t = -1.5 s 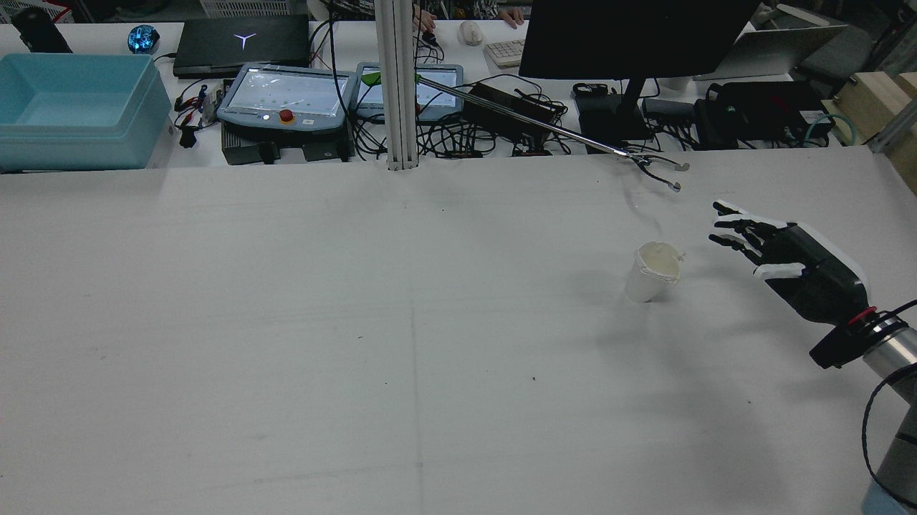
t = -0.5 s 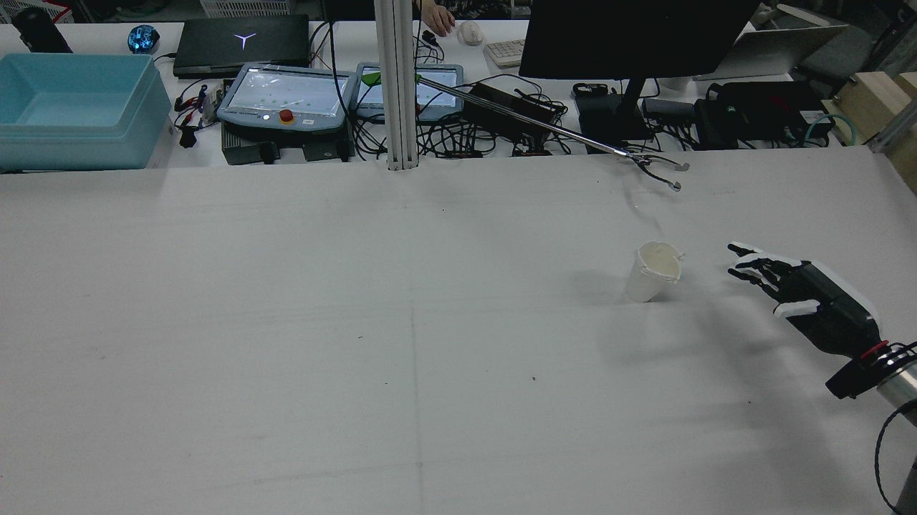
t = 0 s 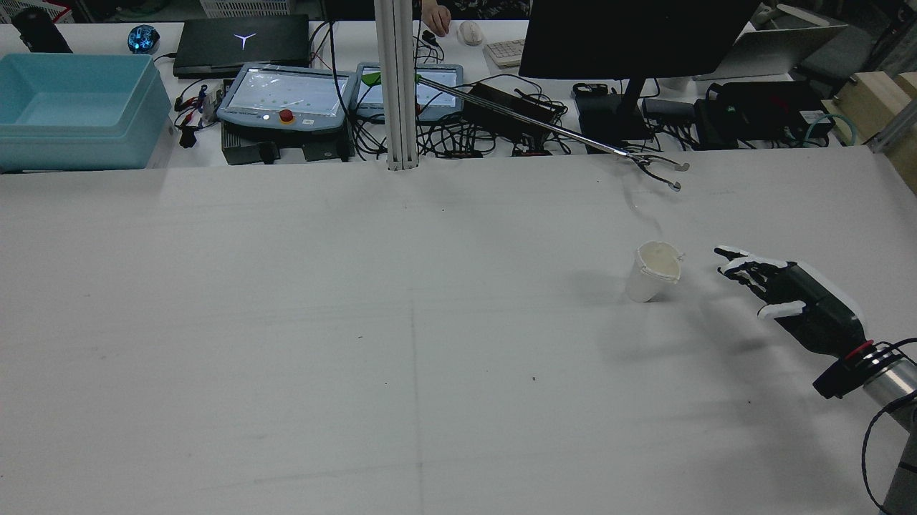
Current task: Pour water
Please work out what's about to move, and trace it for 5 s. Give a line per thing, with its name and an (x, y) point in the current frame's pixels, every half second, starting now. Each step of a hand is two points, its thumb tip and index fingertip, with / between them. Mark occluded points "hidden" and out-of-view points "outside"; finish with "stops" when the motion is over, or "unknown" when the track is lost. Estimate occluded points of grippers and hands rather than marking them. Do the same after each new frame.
right robot hand: (758, 315)/(715, 249) (756, 317)/(712, 251) (754, 319)/(709, 253) (749, 322)/(706, 255) stops

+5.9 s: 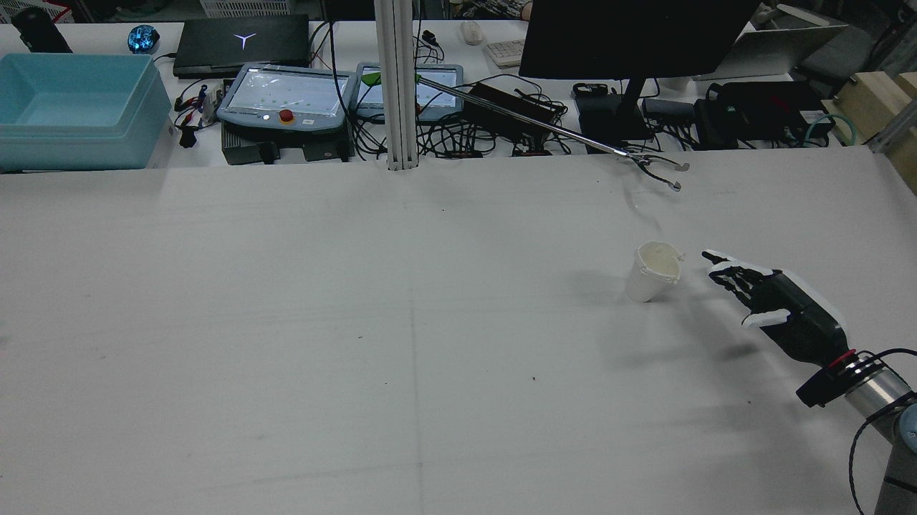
white paper cup: (653, 272) (653, 272) (653, 272) (653, 272) (653, 272) (653, 271) (647, 269) (641, 266) (631, 252) (586, 142) (540, 31)
left robot hand: outside outside outside outside (0, 313)/(20, 257) (1, 313)/(19, 249) (1, 310)/(14, 249) (0, 307)/(9, 250) (16, 306)/(21, 252) (169, 320)/(187, 266) (322, 335)/(352, 280)
right robot hand: (742, 325)/(702, 253) (746, 324)/(705, 253) (749, 323)/(709, 252) (758, 319)/(719, 247) (761, 323)/(738, 252) (729, 310)/(726, 229) (694, 302)/(690, 234) (658, 294)/(653, 238) (622, 276)/(615, 231) (578, 163)/(567, 129) (534, 51)/(518, 27)

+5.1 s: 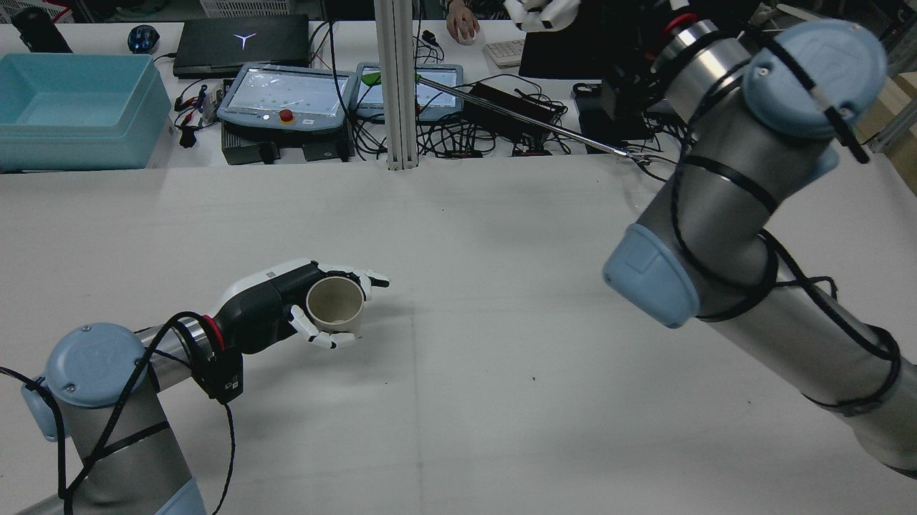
white paper cup: (530, 7) (361, 145) (381, 179) (524, 156) (621, 162) (689, 184) (738, 207) (708, 234) (702, 239) stops
beige cup: (335, 305) (333, 299) (300, 263) (196, 280) (116, 295) (54, 302) (5, 310) (10, 325) (12, 339) (14, 347) (57, 325)
left robot hand: (355, 338)/(388, 283) (353, 331)/(385, 277) (320, 294)/(353, 238) (217, 306)/(255, 248) (131, 319)/(172, 257) (62, 323)/(103, 256) (8, 329)/(50, 258) (22, 346)/(62, 277) (28, 359)/(67, 292) (30, 360)/(65, 291) (12, 347)/(46, 278)
right robot hand: (524, 26)/(507, 4) (376, 191)/(340, 124) (393, 232)/(362, 156) (518, 203)/(506, 135) (606, 194)/(601, 141) (670, 199)/(665, 163) (722, 202)/(719, 172) (732, 197)/(731, 129) (731, 191)/(729, 115) (729, 187)/(724, 111) (724, 181)/(720, 104)

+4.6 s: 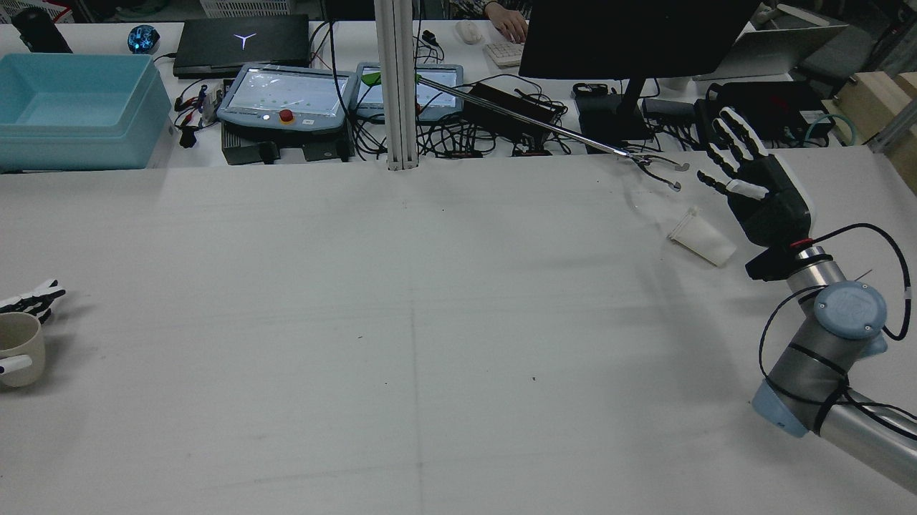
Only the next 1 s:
beige cup: (14, 349) (75, 315) (105, 321)
left robot hand: (30, 360)/(64, 290) (4, 341)/(39, 273) outside
right robot hand: (728, 186)/(722, 110) (723, 179)/(718, 102) (730, 141)/(710, 68)

